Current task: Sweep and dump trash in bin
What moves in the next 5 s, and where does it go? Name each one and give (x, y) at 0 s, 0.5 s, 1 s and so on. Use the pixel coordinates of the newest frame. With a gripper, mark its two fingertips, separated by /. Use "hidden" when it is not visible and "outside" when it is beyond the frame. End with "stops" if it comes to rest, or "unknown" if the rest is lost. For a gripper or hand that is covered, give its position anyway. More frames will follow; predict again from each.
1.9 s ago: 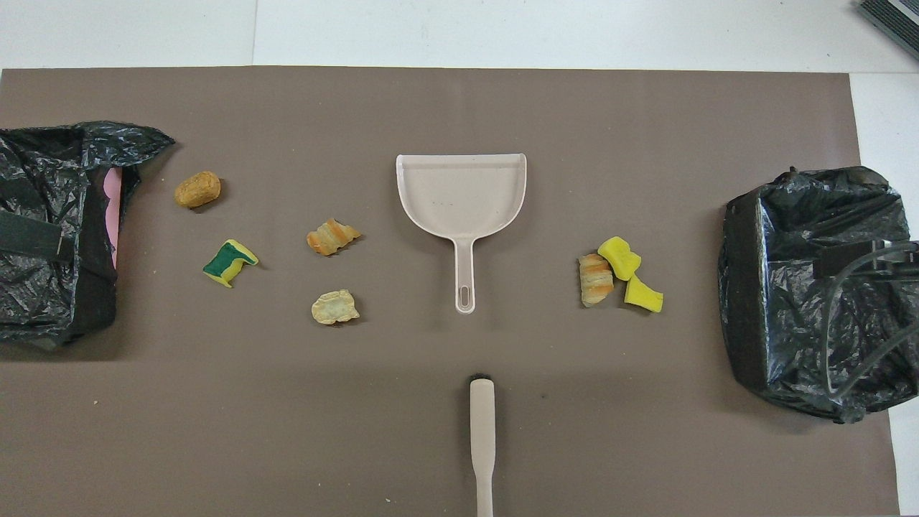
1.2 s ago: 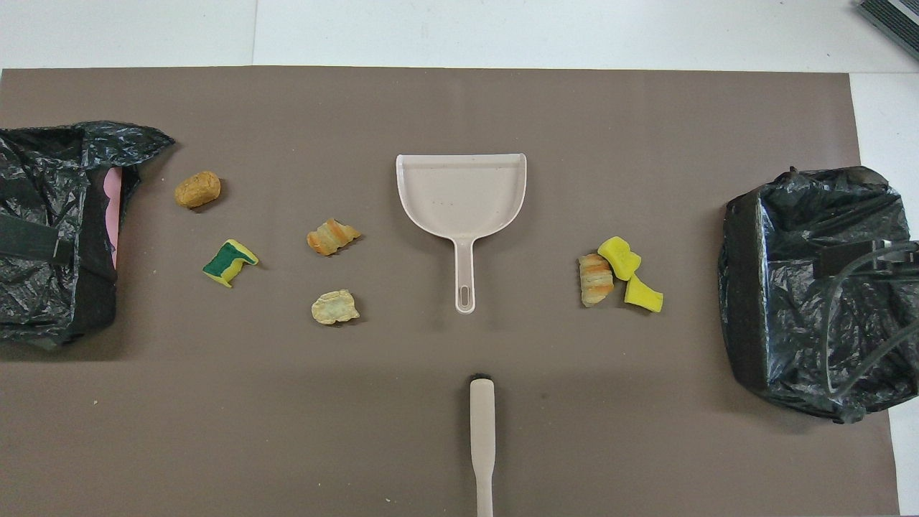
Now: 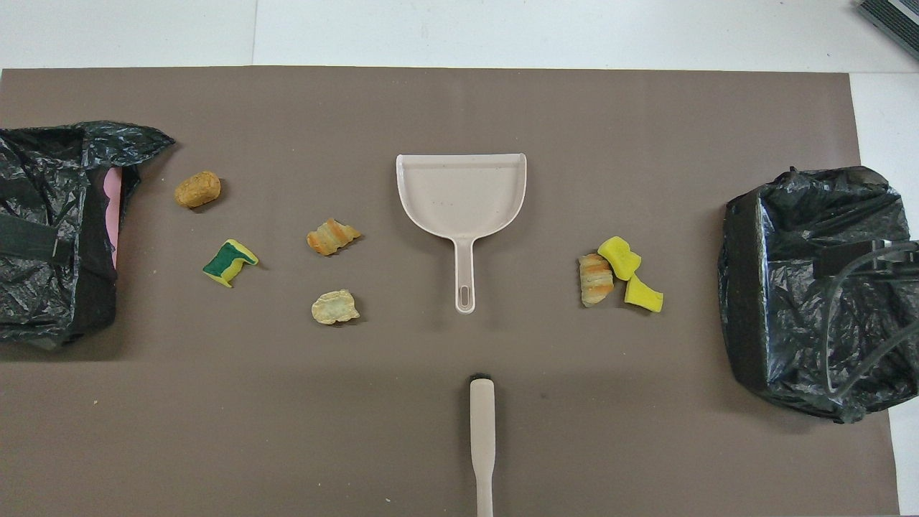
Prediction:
robot's left gripper: (57, 252)/outside (59, 252)/outside (84, 257)/outside (205, 314)/(117, 296) (374, 382)/(297, 367) (456, 448)/(390, 435) (494, 492)/(435, 481) (501, 506)/(444, 496) (502, 509)/(452, 504) (494, 511)/(465, 509) (488, 511)/(472, 511)

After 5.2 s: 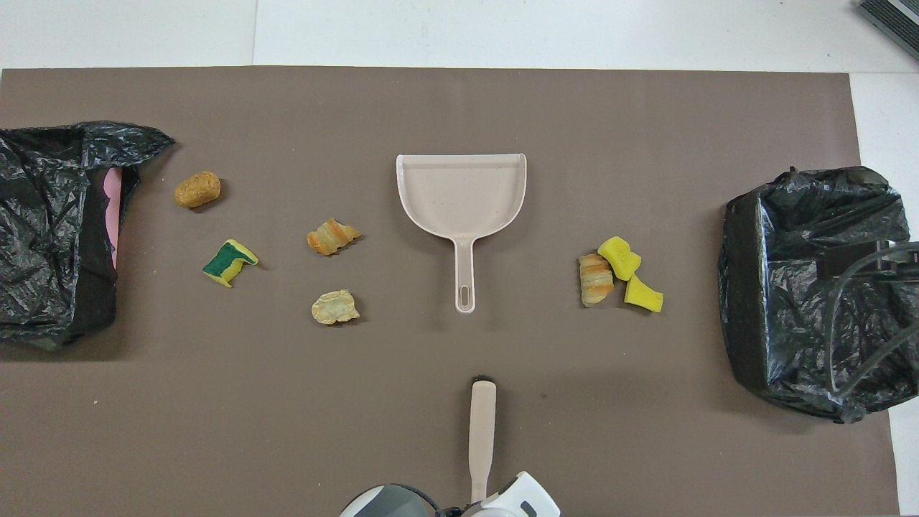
beige dustpan: (462, 210) (462, 210) (462, 210) (462, 210) (462, 210) (462, 210) (462, 210) (462, 210) (461, 210) (456, 212) (460, 237)
beige hand brush: (481, 458) (477, 458) (435, 436) (371, 377) (293, 300) (172, 209) (163, 217) (200, 242) (242, 257) (258, 280) (236, 303)
brown nugget: (198, 190) (198, 190) (198, 190) (198, 190) (198, 190) (198, 190) (212, 192) (244, 197) (285, 208) (317, 222) (314, 221)
green and yellow sponge piece: (230, 263) (230, 263) (230, 263) (230, 263) (230, 263) (230, 263) (232, 263) (237, 264) (264, 281) (283, 297) (281, 296)
robot's left gripper: (487, 512)/(471, 511) (474, 515)/(457, 515) (425, 479)/(408, 480) (347, 375)/(329, 377) (252, 275)/(234, 275) (160, 245)/(141, 242) (139, 260)/(121, 257) (192, 281)/(176, 278) (265, 302)/(250, 298) (246, 317)/(229, 315) (243, 351)/(226, 354)
robot's right gripper: (906, 272)/(824, 268) (906, 272)/(824, 268) (906, 272)/(825, 268) (886, 261)/(805, 259) (738, 247)/(665, 242) (574, 253)/(513, 254) (503, 264)/(448, 268) (501, 273)/(450, 277) (479, 285)/(461, 288) (518, 265)/(502, 275) (548, 278)/(541, 296)

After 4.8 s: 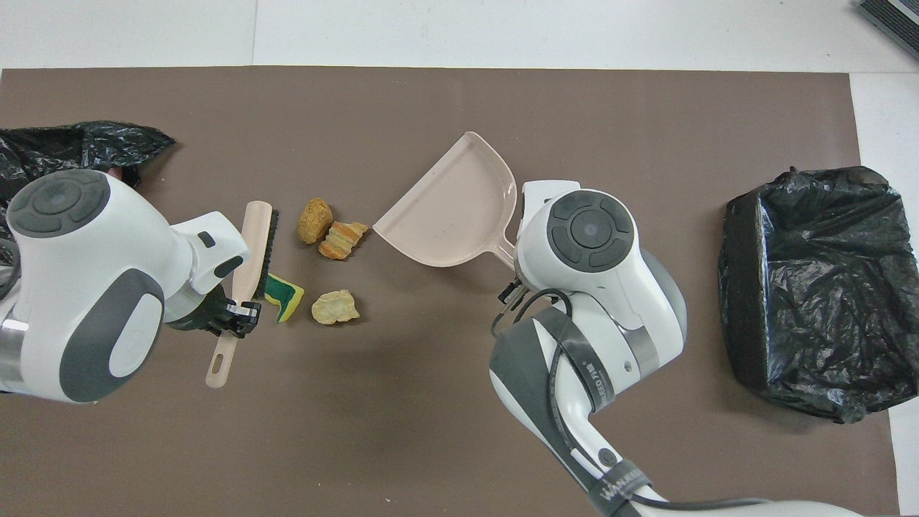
beige dustpan: (461, 217) (459, 265) (453, 280) (450, 288) stops
beige hand brush: (241, 290) (230, 322) (248, 346) (291, 360) (376, 382) (389, 353) (355, 319) (264, 254) (268, 249) (315, 278) (340, 293)
brown nugget: (314, 221) (314, 221) (314, 221) (314, 221) (314, 221) (314, 221) (314, 221) (314, 221) (324, 227) (361, 250) (390, 263)
green and yellow sponge piece: (281, 296) (280, 296) (281, 296) (315, 301) (403, 318) (433, 312) stops
orange striped croissant: (342, 240) (342, 240) (342, 240) (342, 240) (342, 240) (342, 240) (342, 240) (342, 240) (350, 246) (383, 267) (414, 282)
pale pastry piece: (335, 307) (335, 307) (335, 307) (351, 315) (420, 325) (432, 332) stops
robot's left gripper: (240, 339)/(222, 339) (238, 352)/(222, 356) (255, 376)/(239, 381) (309, 392)/(294, 396) (391, 419)/(376, 421) (406, 393)/(389, 395) (313, 323)/(296, 324) (252, 279)/(235, 277) (268, 286)/(253, 283) (314, 318)/(300, 312) (362, 339)/(349, 333)
robot's right gripper: (543, 274)/(533, 290) (546, 278)/(542, 297) (536, 290)/(532, 308) (535, 302)/(531, 320) (535, 303)/(531, 321) (535, 303)/(531, 321) (533, 304)/(529, 322) stops

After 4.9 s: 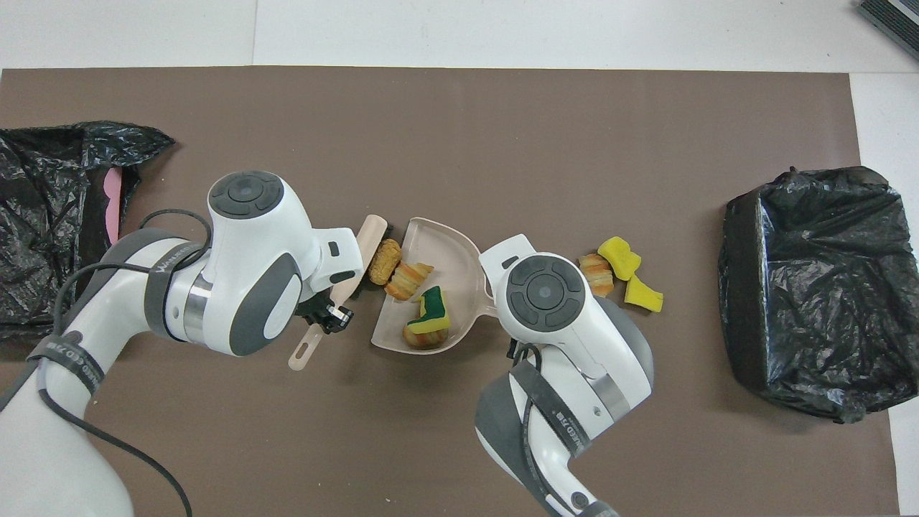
beige dustpan: (444, 290) (449, 290) (461, 288) (541, 271) (648, 261) (769, 275) (914, 310) (909, 316) (909, 320) (915, 326) (882, 312)
beige hand brush: (339, 290) (344, 300) (352, 315) (381, 373) (412, 428) (428, 447) (432, 457) stops
brown nugget: (385, 261) (407, 267) (434, 269) (511, 250) (614, 235) (733, 250) (874, 291) (813, 293) (783, 294) (784, 294) hidden
green and yellow sponge piece: (429, 312) (439, 317) (455, 320) (532, 307) (635, 299) (759, 315) (900, 350) (839, 352) (798, 350) (788, 349) hidden
orange striped croissant: (408, 280) (433, 288) (461, 293) (538, 276) (643, 264) (765, 278) (907, 317) (846, 317) (817, 317) (818, 317) hidden
pale pastry piece: (425, 333) (429, 333) (439, 332) (511, 317) (605, 307) (723, 322) (865, 356) (842, 366) (829, 369) stops
robot's left gripper: (362, 342)/(349, 335) (355, 333)/(339, 331) (362, 350)/(346, 351) (398, 424)/(382, 425) (439, 495)/(422, 496) (445, 510)/(429, 511) (444, 509)/(428, 511) (457, 506)/(419, 508) (454, 395)/(394, 389) (364, 268)/(294, 261) (193, 230)/(108, 224)
robot's right gripper: (529, 307)/(524, 325) (528, 307)/(523, 325) (549, 307)/(543, 325) (664, 294)/(657, 314) (827, 308)/(817, 329) outside outside outside outside outside outside

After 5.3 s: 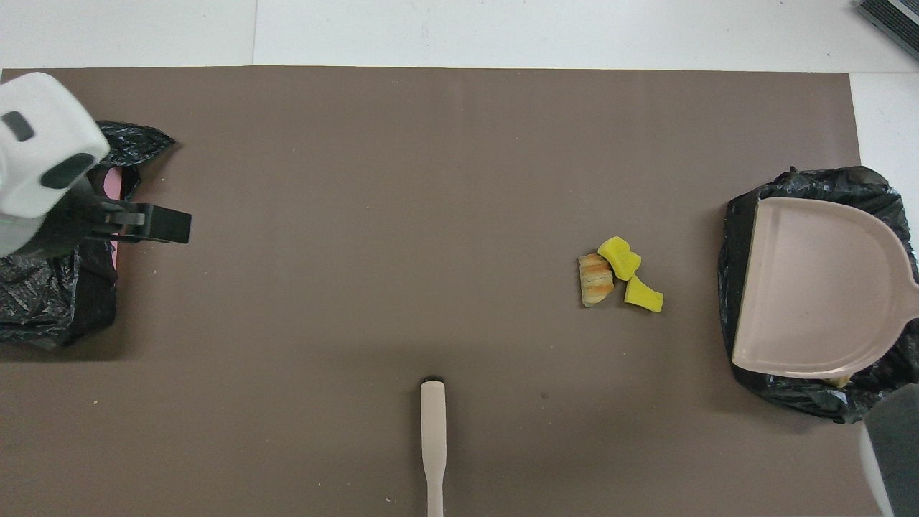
beige dustpan: (840, 290) (662, 211) (603, 193) (504, 184) (442, 189) stops
robot's left gripper: (121, 243)/(33, 239) (108, 251)/(19, 239) (105, 253)/(15, 240) (105, 253)/(15, 240) (105, 253)/(15, 240) (105, 253)/(15, 240) (105, 253)/(15, 240) (105, 253)/(15, 240) (105, 253)/(15, 241) (122, 265)/(33, 249) (276, 245)/(199, 232)
robot's right gripper: (898, 292)/(883, 316) (731, 284)/(710, 297) (584, 265)/(564, 270) (486, 264)/(466, 266) (450, 265)/(432, 266) (451, 262)/(432, 263) (455, 265)/(435, 266) (468, 261)/(422, 263) (516, 261)/(455, 261) (486, 370)/(422, 373) (471, 474)/(410, 477)

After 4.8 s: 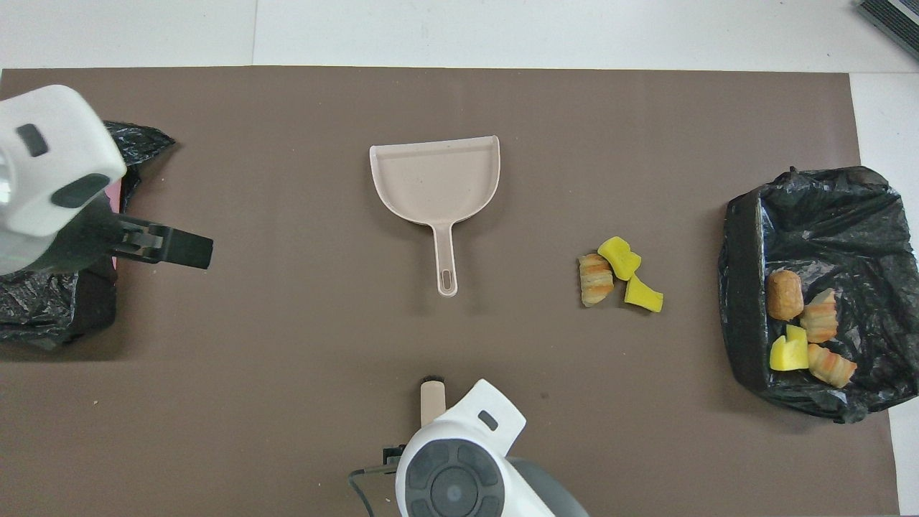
beige dustpan: (438, 194) (438, 194) (438, 194) (438, 194) (438, 194) (438, 194) (440, 194) (438, 195) (439, 207) (447, 232) (453, 280)
beige hand brush: (434, 458) (434, 458) (434, 458) (434, 458) (432, 458) (481, 441) (544, 417) (662, 367) (709, 345) (690, 346) (651, 346)
striped bread piece: (595, 279) (595, 279) (595, 279) (595, 279) (595, 279) (595, 279) (595, 279) (595, 279) (595, 279) (591, 277) (574, 270)
notched yellow sponge piece: (619, 257) (619, 257) (619, 257) (619, 257) (619, 257) (619, 257) (619, 257) (619, 257) (619, 257) (616, 256) (601, 250)
small yellow sponge piece: (643, 294) (643, 294) (643, 294) (643, 294) (643, 294) (643, 294) (643, 294) (643, 294) (643, 294) (638, 294) (609, 291)
robot's left gripper: (201, 254)/(117, 239) (349, 237)/(281, 229) (428, 239)/(369, 237) (462, 241)/(408, 244) (472, 251)/(419, 255) (467, 252)/(424, 255) (452, 249)/(434, 249) (441, 252)/(423, 251) (414, 275)/(398, 265) (397, 310)/(387, 295) (391, 323)/(385, 306)
robot's right gripper: (477, 444)/(414, 448) (467, 493)/(409, 498) outside outside (447, 515)/(432, 516) (494, 502)/(478, 503) (587, 462)/(569, 461) (704, 402)/(685, 402) (721, 387)/(703, 389) (714, 383)/(697, 386) (675, 384)/(660, 387)

